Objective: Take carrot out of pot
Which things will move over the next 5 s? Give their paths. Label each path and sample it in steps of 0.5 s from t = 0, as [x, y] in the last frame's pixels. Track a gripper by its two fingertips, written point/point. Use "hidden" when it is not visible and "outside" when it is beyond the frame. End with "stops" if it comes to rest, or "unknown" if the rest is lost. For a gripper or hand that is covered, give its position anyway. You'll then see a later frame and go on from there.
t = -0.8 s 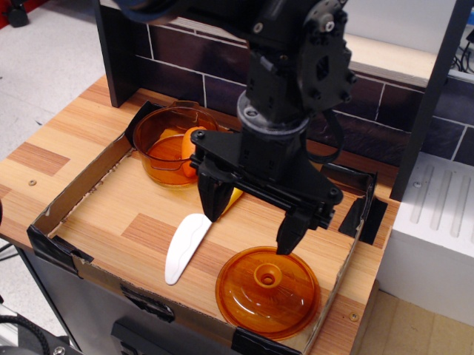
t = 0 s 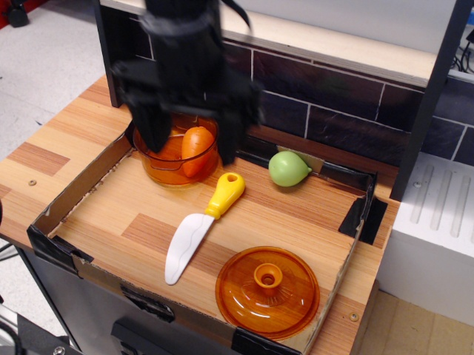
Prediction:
orange toy carrot: [196, 151] [196, 151] [196, 151] [194, 149] [191, 145] [187, 141] [184, 139] [181, 139] [180, 128] [159, 137] [126, 172]
black robot gripper: [155, 151]/[228, 162] [147, 139]/[214, 145] [139, 126]/[199, 129] [138, 128]/[196, 128] [142, 138]/[200, 138] [146, 149]/[204, 147] [149, 157]/[207, 155] [156, 159]/[204, 156] [162, 150]/[201, 147] [142, 161]/[183, 159] [108, 195]/[151, 195]

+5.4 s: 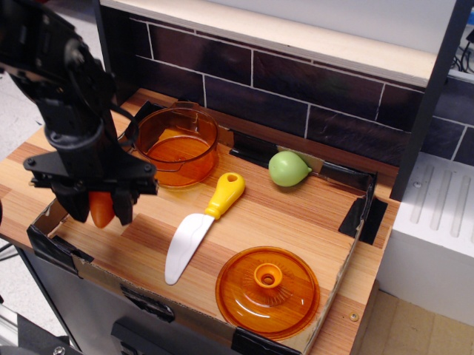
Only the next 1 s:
orange toy carrot: [100, 199] [106, 216] [108, 223]
black robot gripper: [81, 221]/[125, 224] [81, 233]/[134, 236] [73, 201]/[138, 202]

